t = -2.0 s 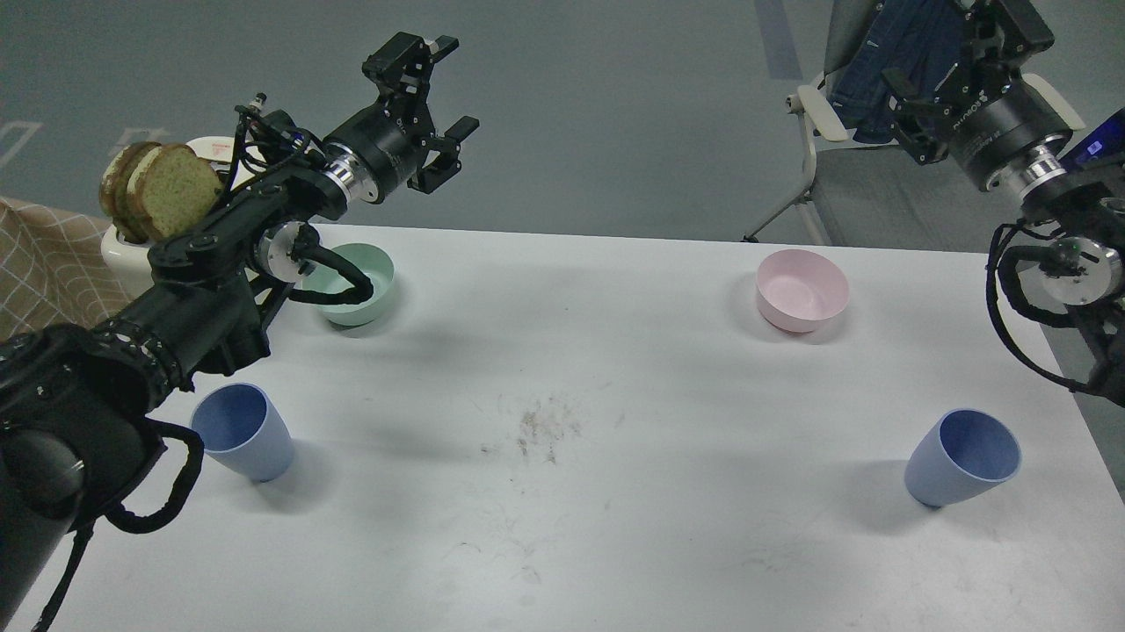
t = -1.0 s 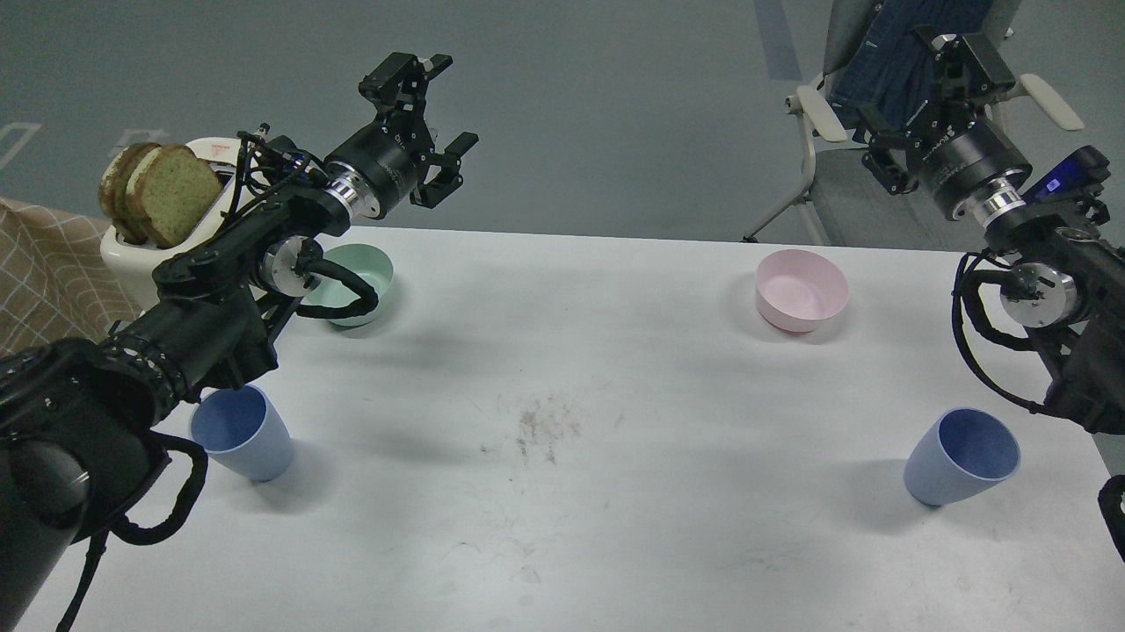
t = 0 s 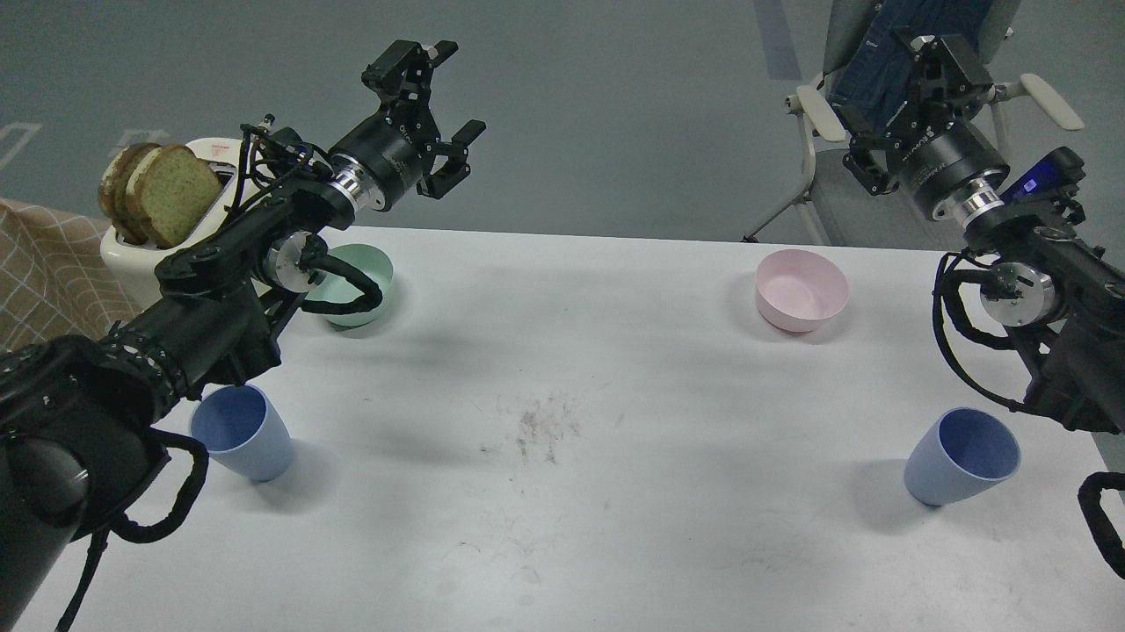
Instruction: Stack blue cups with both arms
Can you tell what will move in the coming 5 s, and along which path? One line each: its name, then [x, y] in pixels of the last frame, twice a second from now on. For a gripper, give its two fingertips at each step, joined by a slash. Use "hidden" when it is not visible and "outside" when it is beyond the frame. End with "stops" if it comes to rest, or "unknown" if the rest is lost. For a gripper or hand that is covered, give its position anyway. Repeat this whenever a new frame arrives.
blue cup: [243, 432] [243, 432] [243, 432] [243, 432] [243, 432] [243, 432] [243, 432] [249, 434] [415, 339] [630, 355] [640, 399]
robot's left gripper: [450, 49]/[480, 122] [455, 46]/[484, 119] outside/[475, 73] [354, 101]/[311, 100] [260, 287]/[205, 257] [237, 392]/[184, 368] [235, 417]/[199, 404] [224, 418]/[224, 418] [385, 314]/[385, 314] [625, 320]/[625, 320] [643, 365]/[643, 365]
robot's right gripper: [896, 32]/[843, 105] [896, 32]/[843, 104] [908, 34]/[855, 106] [926, 51]/[873, 122] [934, 82]/[882, 150] [931, 84]/[880, 152] [933, 83]/[882, 150] [935, 82]/[883, 150] outside/[908, 45] outside outside

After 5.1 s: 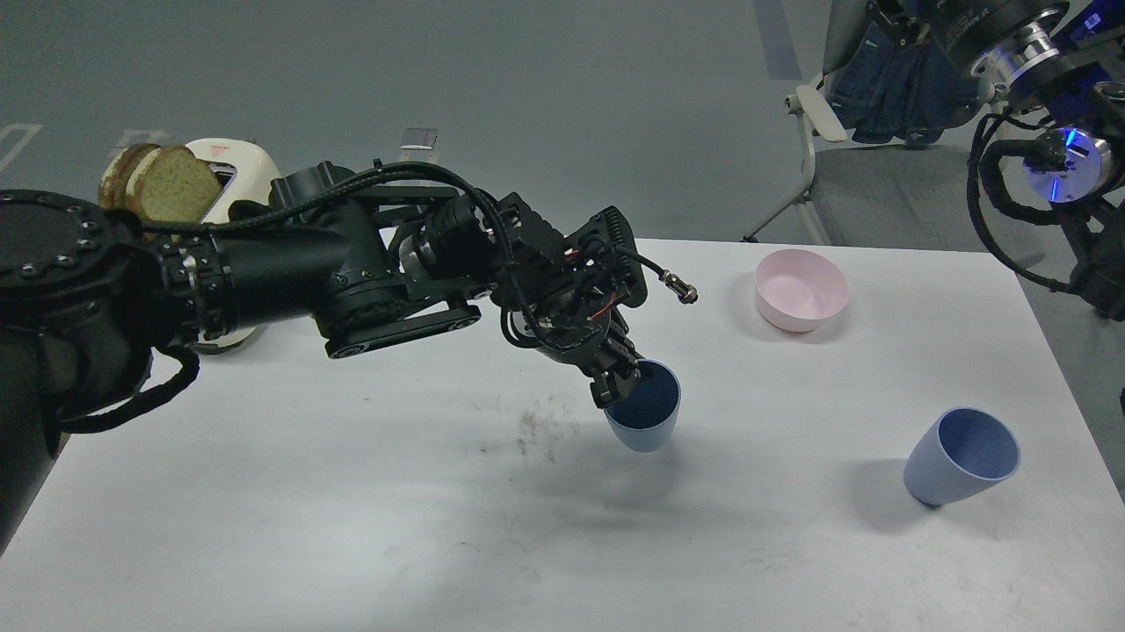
blue cup: [962, 456] [962, 456] [962, 456] [962, 456] [962, 456] [962, 456] [962, 456] [958, 446] [860, 249] [719, 217] [673, 327]
robot's left gripper: [644, 373]/[644, 373] [640, 407]/[630, 369] [692, 328]/[661, 274] outside/[598, 35] [576, 51]/[556, 107] [586, 57]/[566, 114] stops
robot's right gripper: outside outside outside [960, 73]/[972, 128] [1033, 356]/[1091, 365] [1021, 444]/[1070, 444] [982, 441]/[998, 441] [993, 446]/[993, 446] [962, 247]/[962, 247] [718, 207]/[718, 207] [689, 300]/[689, 300]

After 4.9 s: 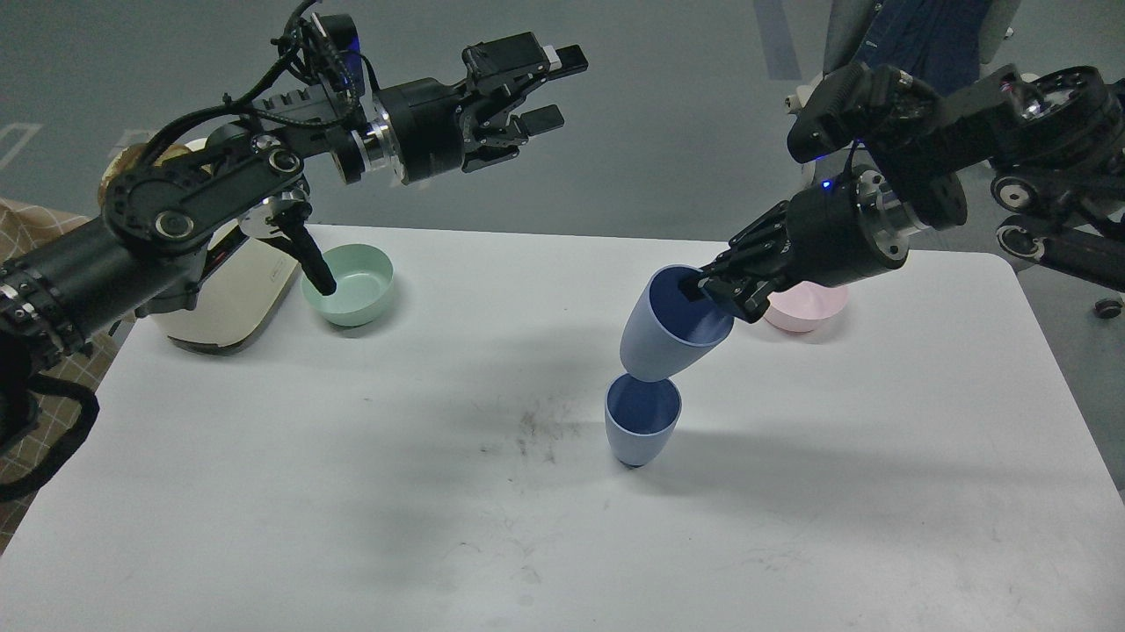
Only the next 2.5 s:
blue cup: [675, 323] [659, 360] [662, 367] [661, 374] [651, 381] [649, 383]
robot's left gripper: [579, 59]/[561, 115] [577, 58]/[559, 114] [575, 57]/[557, 114] [576, 55]/[558, 112] [577, 56]/[559, 112] [549, 30]/[534, 94]
robot's right gripper: [688, 295]/[688, 295] [670, 329]/[670, 329] [672, 339]/[673, 337] [670, 345]/[676, 335] [670, 345]/[677, 332] [729, 96]/[777, 101]

